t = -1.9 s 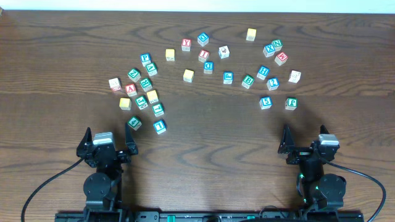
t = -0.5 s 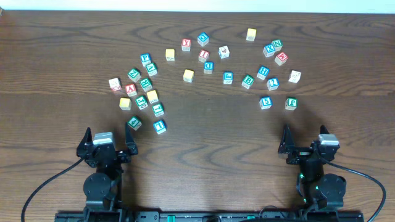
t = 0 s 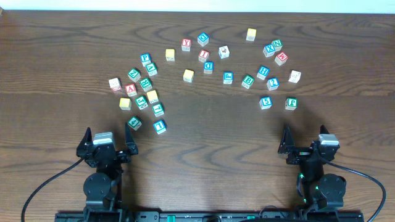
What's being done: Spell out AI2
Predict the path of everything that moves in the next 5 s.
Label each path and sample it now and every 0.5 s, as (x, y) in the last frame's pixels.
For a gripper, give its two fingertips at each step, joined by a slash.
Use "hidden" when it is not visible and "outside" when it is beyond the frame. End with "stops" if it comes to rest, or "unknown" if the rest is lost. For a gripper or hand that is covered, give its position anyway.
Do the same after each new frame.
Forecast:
robot's left gripper: (89, 128)/(124, 125) (89, 128)/(124, 126) (89, 122)/(124, 122) (94, 96)/(129, 102) (109, 77)/(142, 83) (112, 83)/(140, 84) (113, 86)/(137, 86) (119, 83)/(135, 82) (119, 82)/(135, 81) (119, 82)/(135, 81) (120, 87)/(136, 87)

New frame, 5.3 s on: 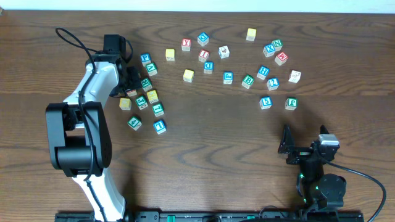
robot's left gripper: (119, 86)/(135, 85) (120, 89)/(135, 88) (124, 89)/(132, 88) (124, 88)/(131, 88) (117, 73)/(125, 73) (162, 85)/(170, 86) (185, 90)/(192, 91) (185, 94)/(192, 95) stops

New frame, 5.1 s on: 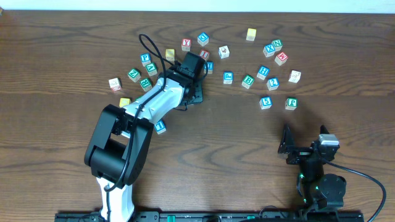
robot's left gripper: (184, 94)/(195, 96) (181, 83)/(194, 86) (180, 72)/(193, 76) (182, 35)/(197, 40) (191, 38)/(206, 44) (192, 47)/(207, 54) (193, 50)/(208, 56) (195, 49)/(209, 55) (196, 52)/(207, 57) (198, 51)/(205, 55) (197, 49)/(205, 53)

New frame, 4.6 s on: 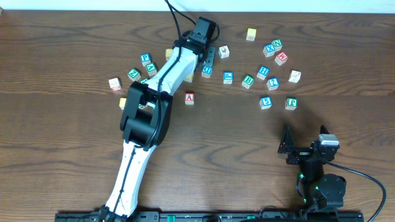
red I block: hidden hidden (202, 57) (202, 57) (202, 57) hidden hidden hidden hidden (201, 89) (201, 94)
robot's left gripper: (198, 51)/(205, 54) (197, 48)/(205, 52) (196, 45)/(206, 49) (196, 44)/(206, 49) (196, 44)/(206, 49) (196, 47)/(206, 52) (197, 51)/(205, 55) (198, 52)/(204, 54) (190, 36)/(198, 39) (192, 69)/(200, 71) (195, 91)/(202, 93)

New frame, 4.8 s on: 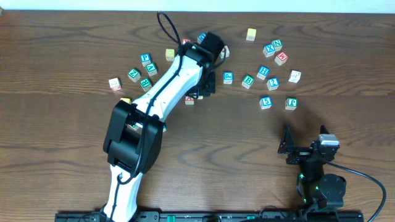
robot's left gripper: (194, 90)/(201, 91) (199, 90)/(206, 92) (200, 93)/(207, 94) (200, 93)/(206, 94) (198, 94)/(208, 97) (198, 94)/(208, 96) (194, 79)/(205, 82) (143, 74)/(157, 76) (122, 80)/(136, 80) stops
robot's right gripper: (287, 125)/(320, 126) (287, 125)/(320, 126) (287, 125)/(320, 126) (287, 125)/(320, 126) (287, 125)/(320, 126) (287, 125)/(320, 126) (287, 125)/(320, 126) (287, 125)/(320, 126) (292, 123)/(326, 126) (297, 113)/(335, 113) (294, 81)/(335, 75)

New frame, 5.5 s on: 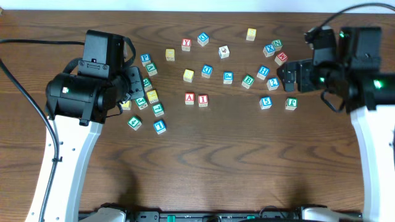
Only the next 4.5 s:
blue 2 block: (273, 84) (273, 84) (273, 84) (273, 84) (273, 84) hidden hidden (273, 82) (254, 79) (229, 89)
robot's left gripper: (121, 80)/(136, 81) (107, 80)/(122, 79) (102, 81)/(116, 80) stops
robot's right gripper: (277, 71)/(311, 65) (275, 67)/(304, 57) (275, 72)/(296, 67) (272, 82)/(286, 79) (270, 82)/(282, 79) (268, 81)/(278, 79) (271, 82)/(276, 81) (273, 81)/(278, 80) (251, 76)/(256, 76) (224, 90)/(229, 89)

